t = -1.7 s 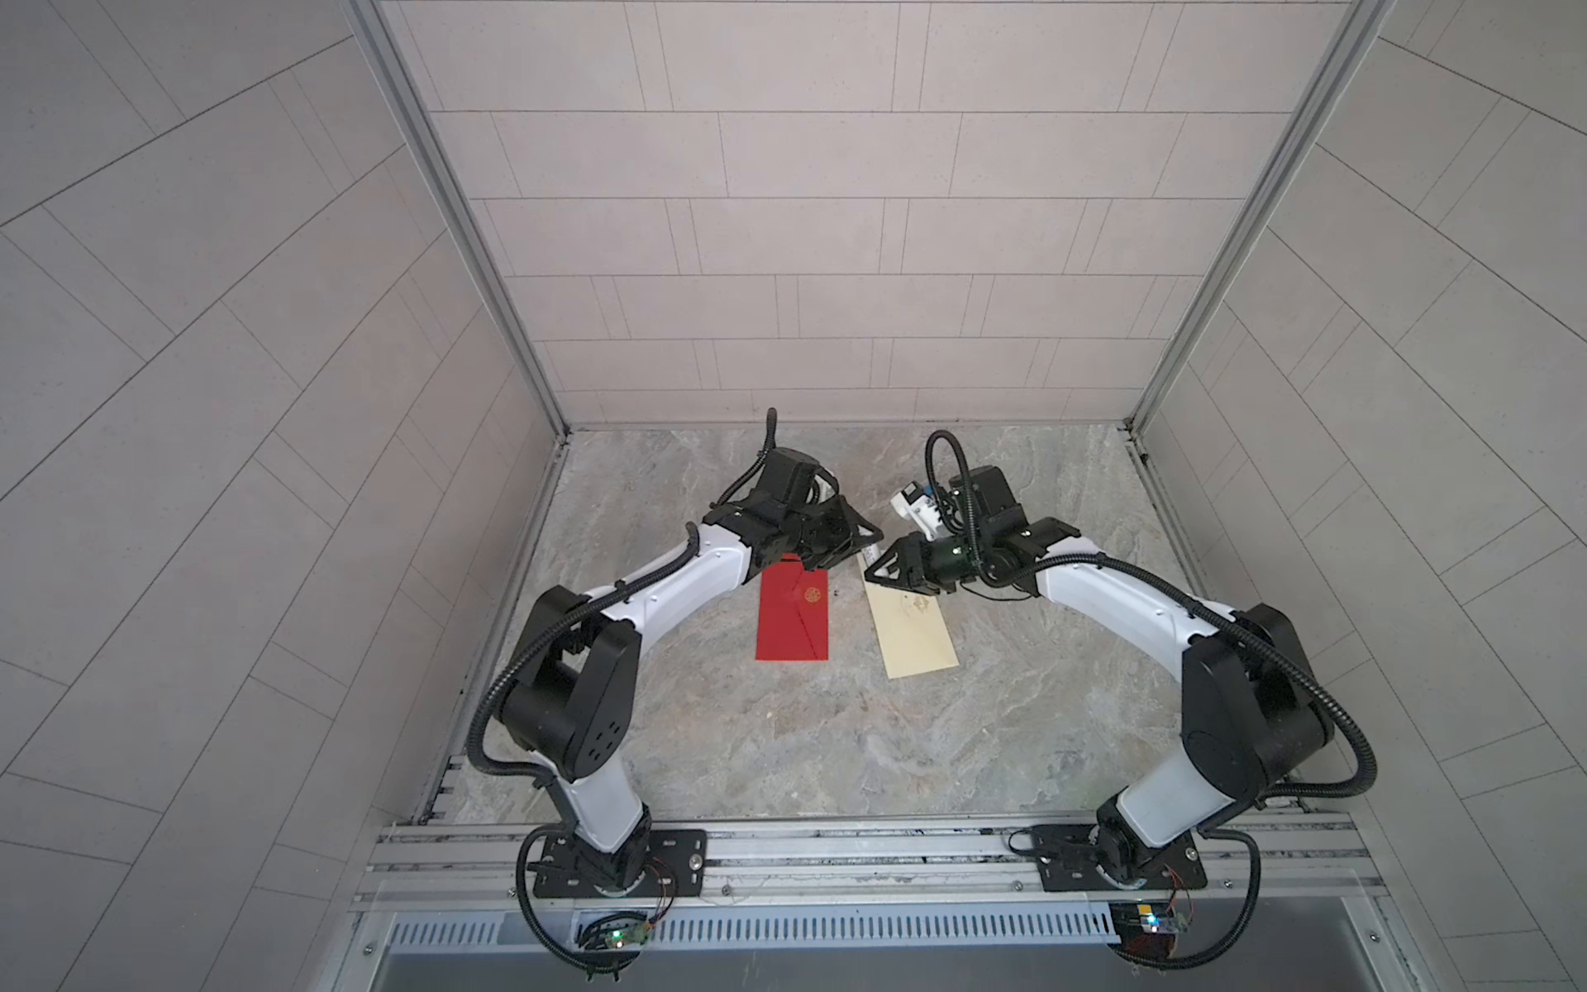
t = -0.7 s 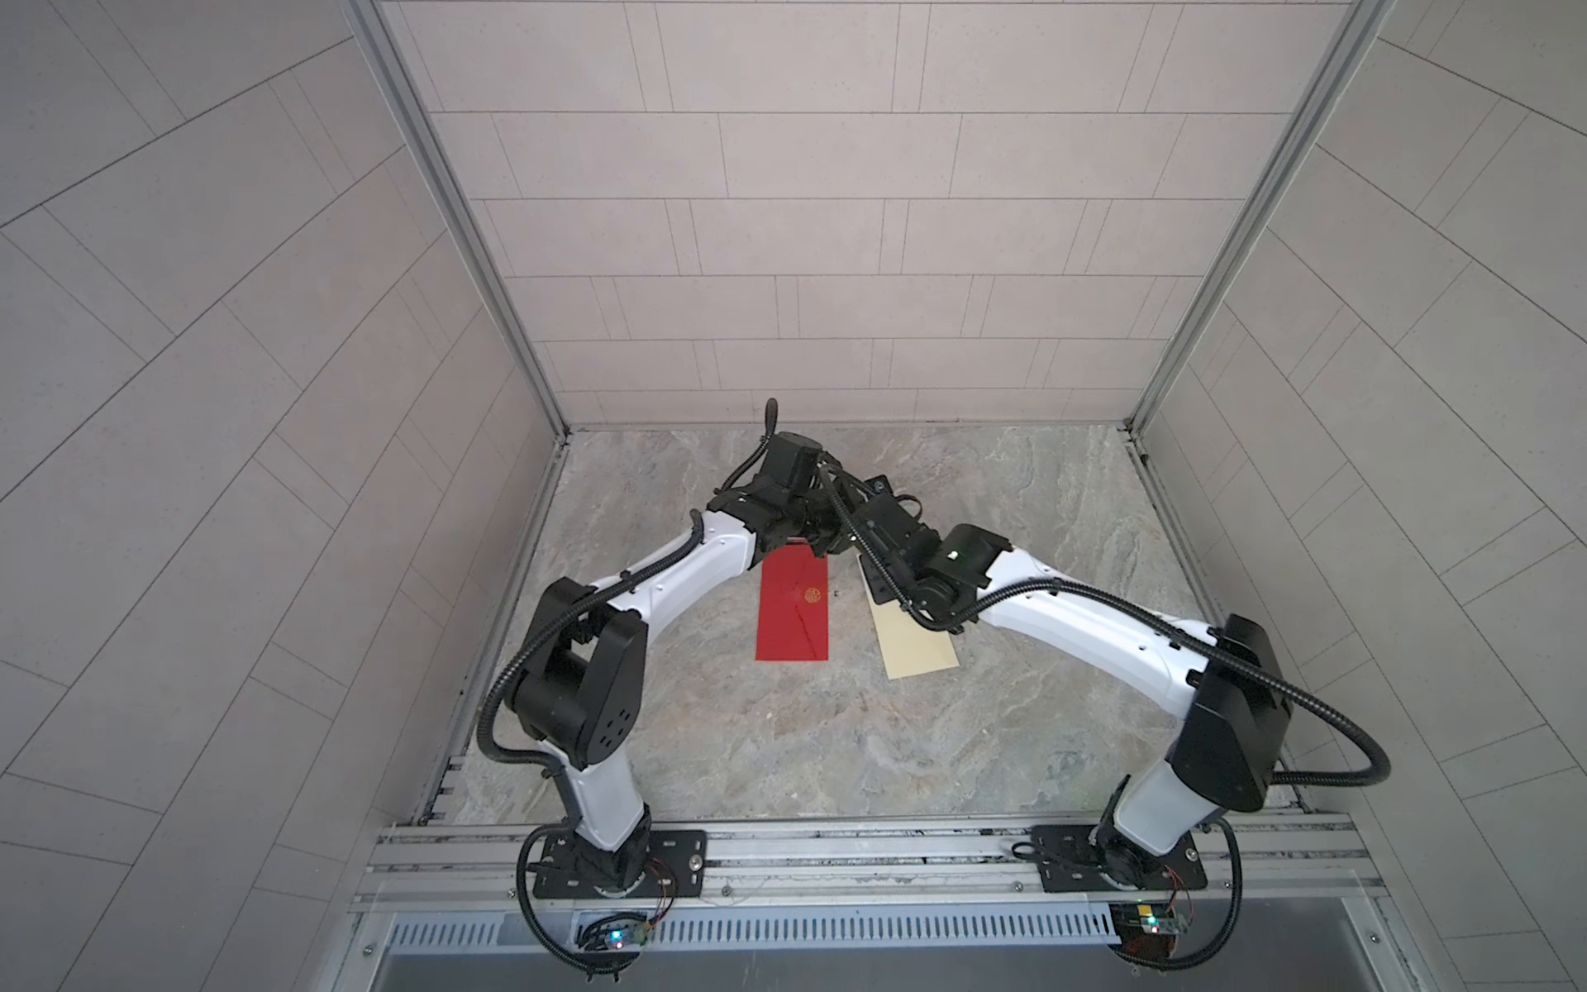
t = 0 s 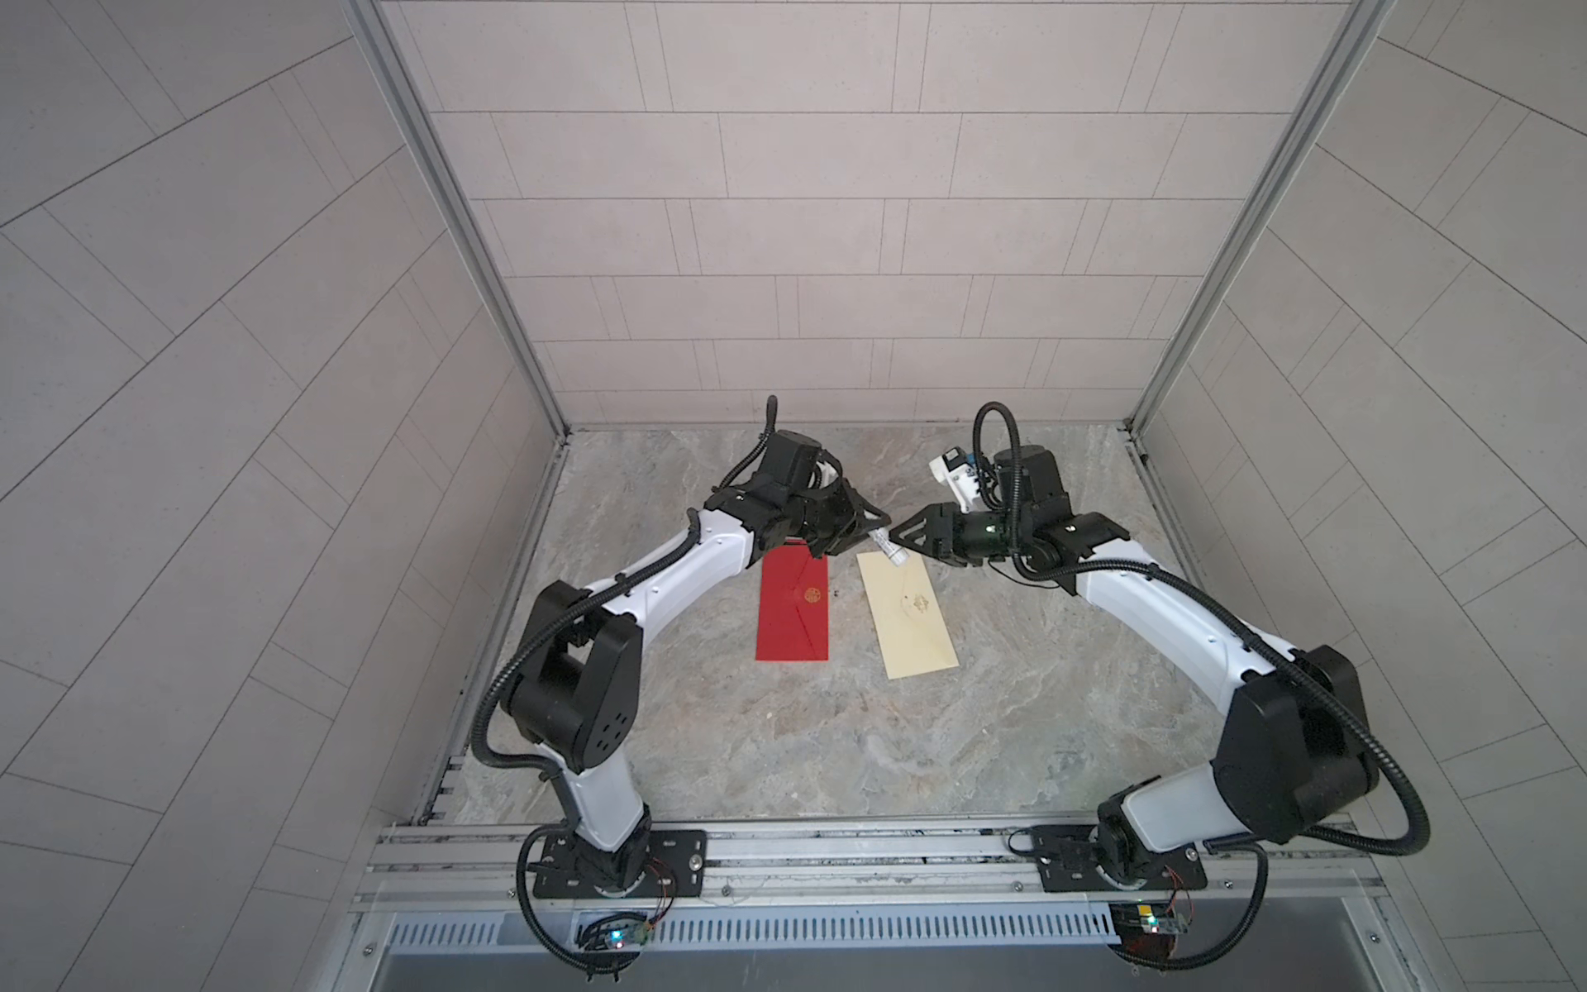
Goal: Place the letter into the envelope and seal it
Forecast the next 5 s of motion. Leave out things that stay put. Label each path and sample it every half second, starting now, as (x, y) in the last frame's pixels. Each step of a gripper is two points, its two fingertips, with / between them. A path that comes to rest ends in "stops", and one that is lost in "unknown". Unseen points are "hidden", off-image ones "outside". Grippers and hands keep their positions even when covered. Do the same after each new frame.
white glue stick: (885, 543) (883, 539) hidden hidden (890, 516) (889, 501) (884, 487) (855, 497) (792, 543) (747, 580) (733, 591)
left gripper: (888, 521)/(873, 538) (888, 516)/(873, 534) (877, 516)/(864, 532) (863, 514)/(852, 529) (880, 499)/(865, 517) (886, 480)/(870, 501) (881, 466)/(867, 489) (818, 474)/(810, 499) (721, 537)/(712, 561) (694, 595)/(683, 615) (698, 610)/(688, 627)
right gripper: (890, 538)/(898, 528) (886, 549)/(893, 537) (872, 555)/(875, 540) (857, 565)/(855, 548) (906, 525)/(910, 513) (908, 503)/(916, 492) (892, 495)/(898, 483) (865, 499)/(869, 488) (802, 542)/(799, 532) (756, 577)/(748, 567) (741, 587)/(733, 577)

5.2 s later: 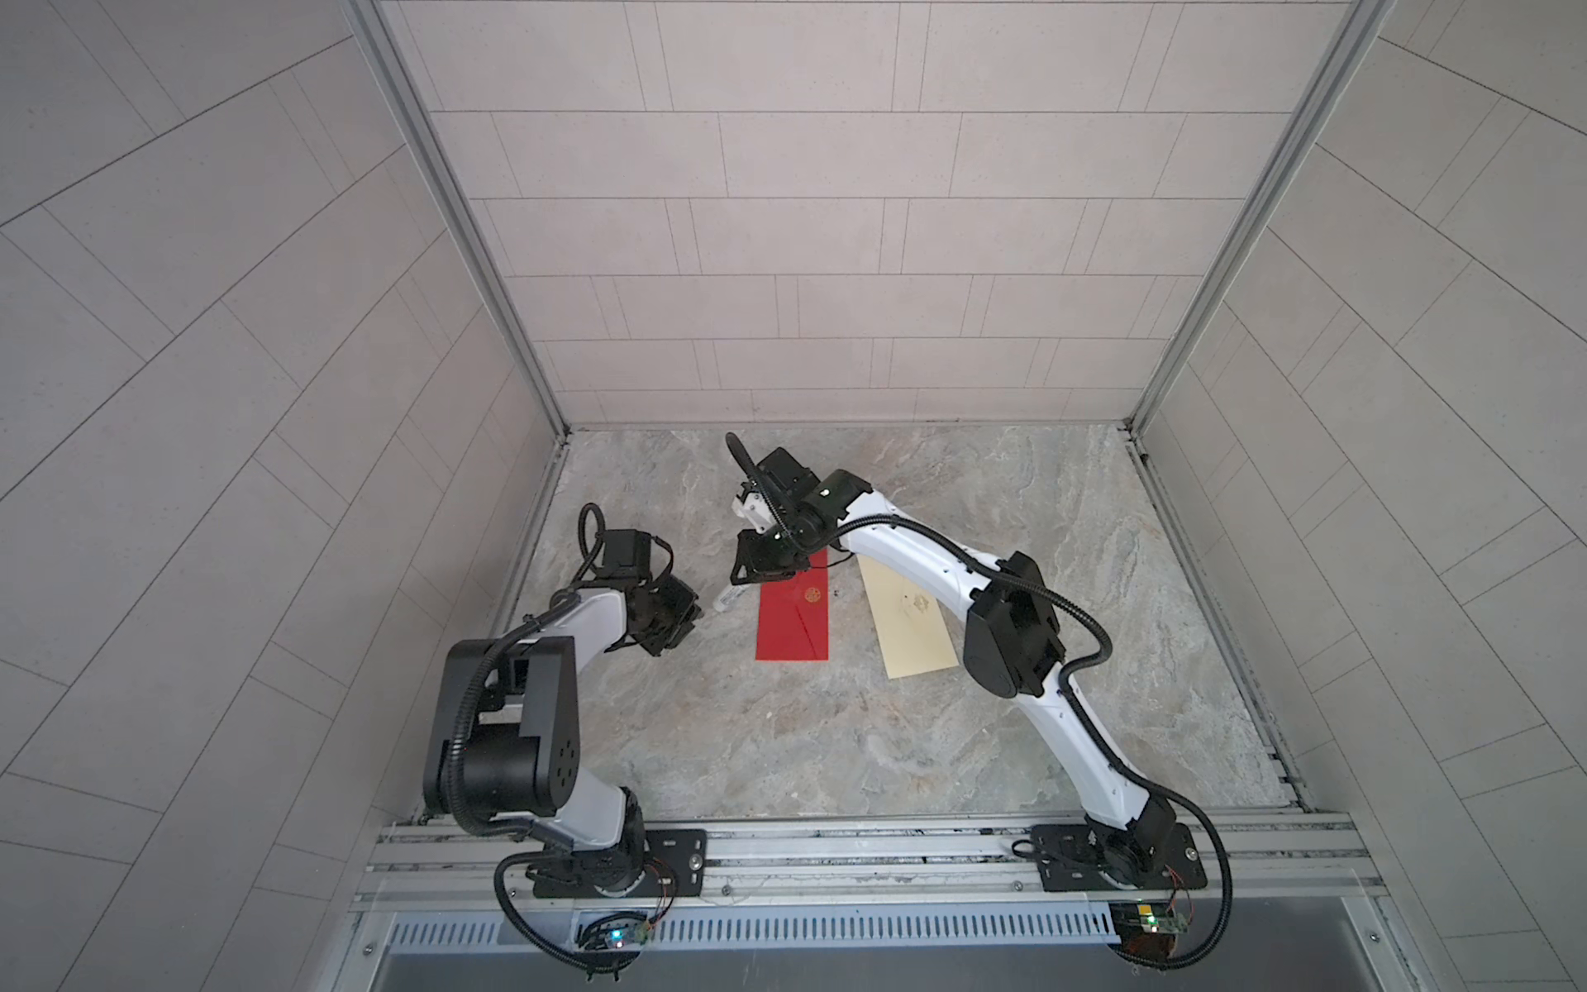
white glue stick: (731, 593) (737, 590) (747, 585) hidden hidden hidden hidden hidden hidden (875, 558) (875, 571)
left gripper: (699, 610)/(689, 627) (702, 610)/(692, 627) (707, 608)/(697, 626) (715, 605)/(705, 622) (726, 603)/(716, 620) (735, 603)/(725, 618) (742, 607)/(732, 621) (751, 608)/(739, 622) (756, 606)/(743, 620) (745, 594)/(734, 608) (739, 588)/(729, 603)
right gripper: (739, 588)/(731, 578) (744, 585)/(737, 575) (753, 584)/(744, 575) (762, 583)/(752, 575) (773, 584)/(763, 576) (784, 587)/(774, 580) (786, 588)/(776, 580) (781, 593)/(771, 585) (777, 595)/(767, 587) (844, 574)/(839, 565) (875, 579)/(871, 569)

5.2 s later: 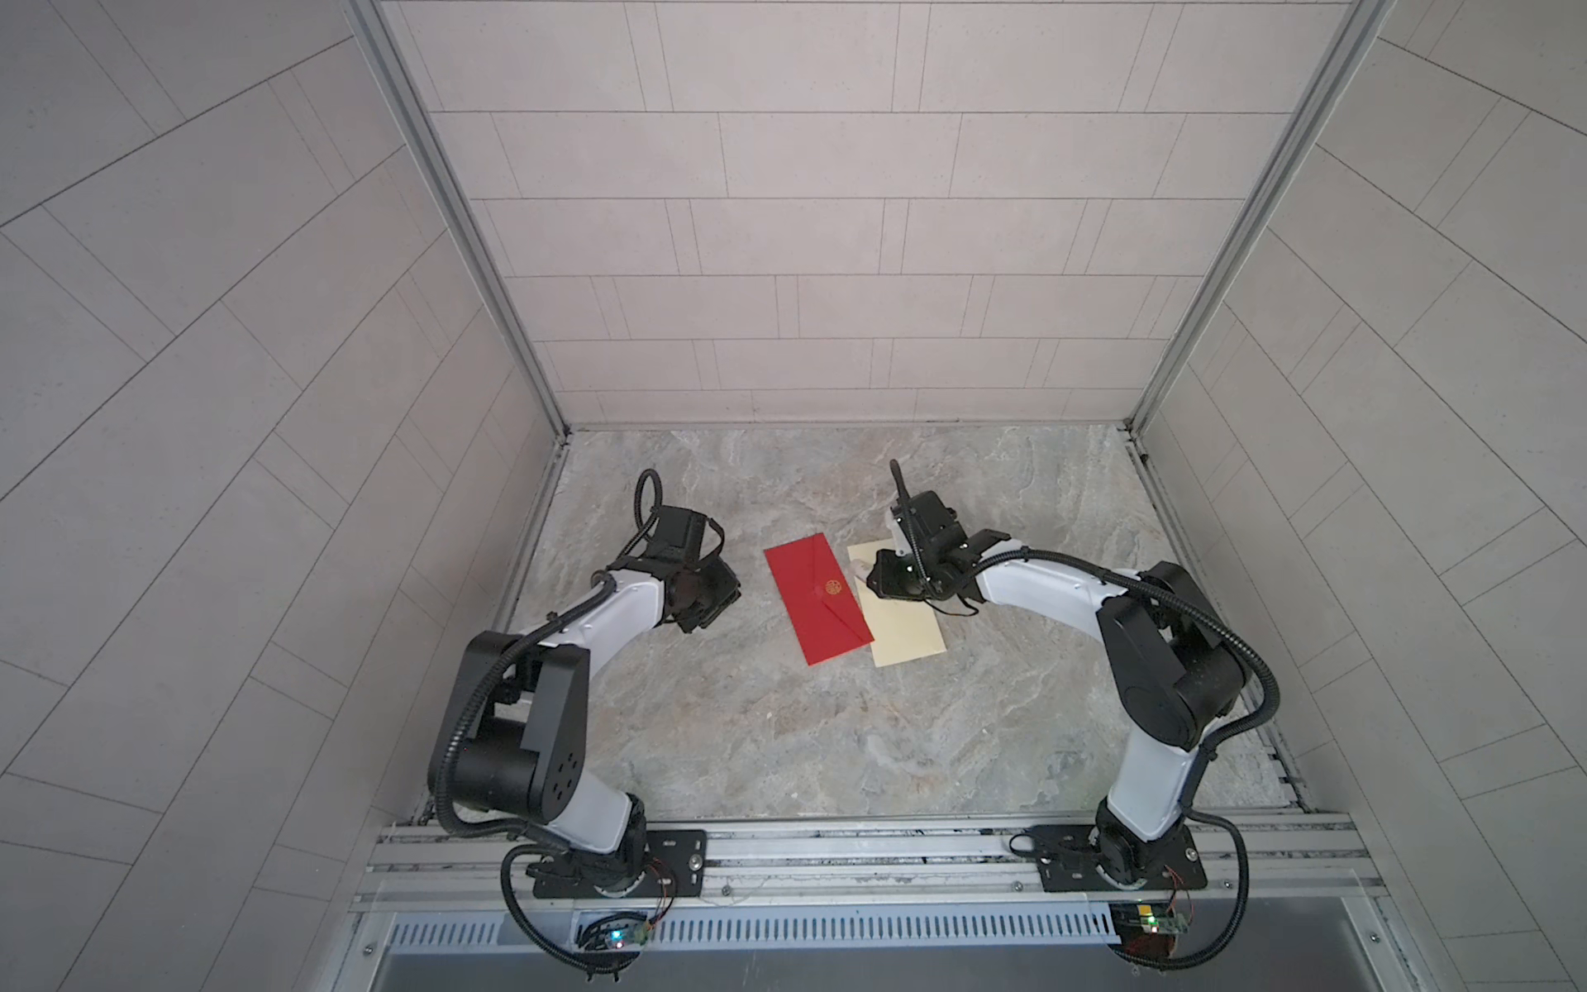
left gripper: (739, 588)/(729, 603) (743, 589)/(732, 604) (747, 590)/(735, 605) (750, 590)/(738, 605) (751, 590)/(739, 605) (747, 589)/(734, 604) (645, 601)/(661, 604) (551, 612)/(596, 603) (564, 600)/(611, 593) (584, 579)/(628, 576) (596, 578)/(640, 577)
right gripper: (873, 590)/(868, 580) (886, 593)/(882, 581) (900, 596)/(897, 582) (899, 604)/(897, 587) (889, 612)/(887, 595) (911, 603)/(908, 587) (991, 603)/(1009, 593) (1051, 603)/(1093, 601) (1040, 589)/(1085, 591) (1020, 585)/(1065, 585) (1019, 585)/(1064, 585)

